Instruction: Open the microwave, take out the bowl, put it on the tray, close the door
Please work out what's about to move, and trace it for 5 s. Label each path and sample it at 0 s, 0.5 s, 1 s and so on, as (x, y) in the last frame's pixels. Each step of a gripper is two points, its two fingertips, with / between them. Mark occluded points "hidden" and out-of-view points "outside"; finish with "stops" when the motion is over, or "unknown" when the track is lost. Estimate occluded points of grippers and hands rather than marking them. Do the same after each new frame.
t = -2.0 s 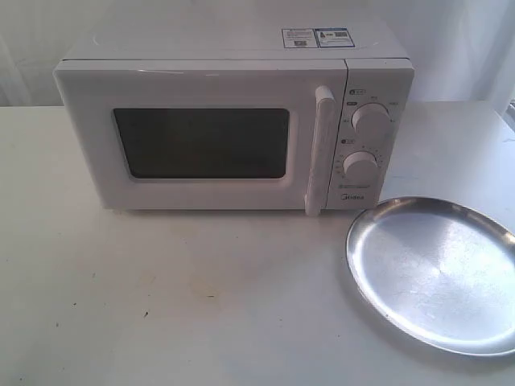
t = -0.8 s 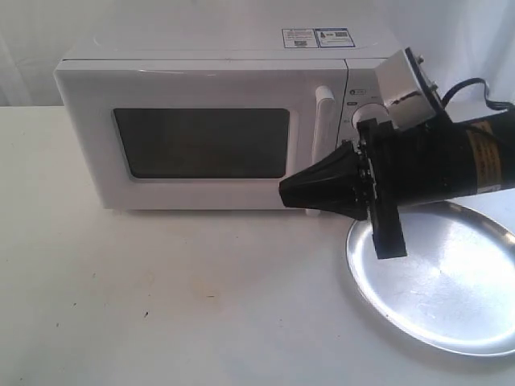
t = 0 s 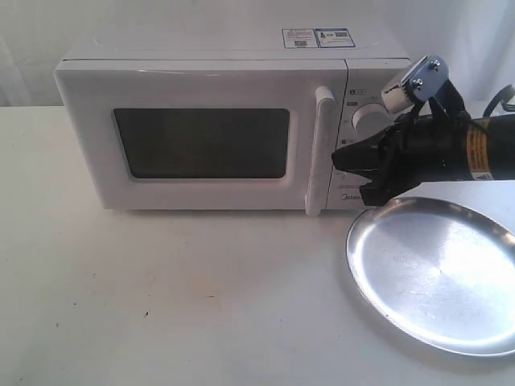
robot's right gripper: (334, 159)/(335, 158) (320, 192)/(342, 163) (296, 182)/(315, 152) (288, 174)/(302, 156) (285, 176)/(298, 158) (286, 176)/(299, 158) (287, 175)/(300, 158) (298, 178)/(307, 162) (304, 183)/(304, 182) (317, 184)/(317, 184) (347, 154)/(348, 153)

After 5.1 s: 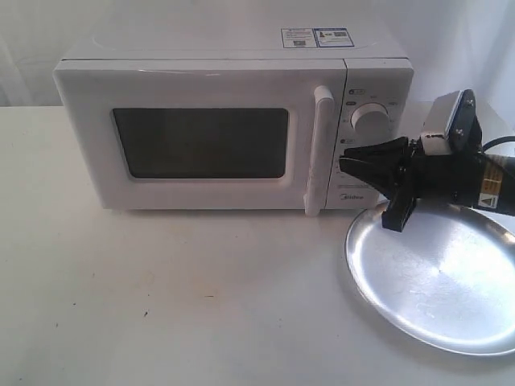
white microwave door: (204, 137) (203, 137) (202, 137) (201, 137) (201, 137) (200, 144) (200, 152) (200, 151) (179, 176) (119, 222) (62, 233)
robot's right gripper: (341, 162)/(344, 156) (294, 172)/(314, 144) (279, 181)/(299, 155) (273, 181)/(292, 156) (271, 184)/(289, 157) (272, 186)/(290, 159) (267, 207)/(271, 195) (275, 217)/(280, 195) (283, 220)/(288, 191) (294, 173)/(297, 150) (268, 149)/(294, 116)

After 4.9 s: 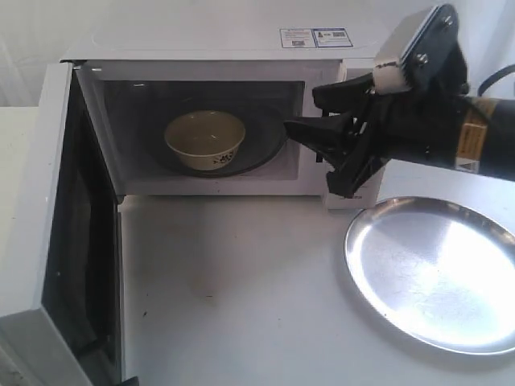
white microwave door: (66, 235) (47, 225) (43, 224) (43, 224) (43, 224) (43, 224) (43, 224) (43, 224) (43, 224) (66, 211) (181, 149)
cream ceramic bowl: (204, 140) (204, 140) (204, 140) (192, 155) (186, 210) (281, 220) (376, 230) (433, 236) (433, 236) hidden (433, 236)
robot's right gripper: (284, 128)/(310, 97) (200, 169)/(218, 132) (185, 163)/(200, 136) (161, 167)/(163, 163) (179, 265)/(180, 260) (352, 235)/(355, 230) (391, 254)/(405, 241) (233, 179)/(245, 166) outside outside outside

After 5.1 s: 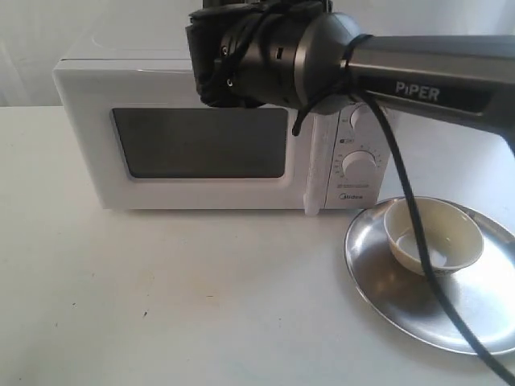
robot's right gripper: (317, 10)/(317, 10) (389, 24)/(389, 23) outside outside outside outside outside outside outside outside outside

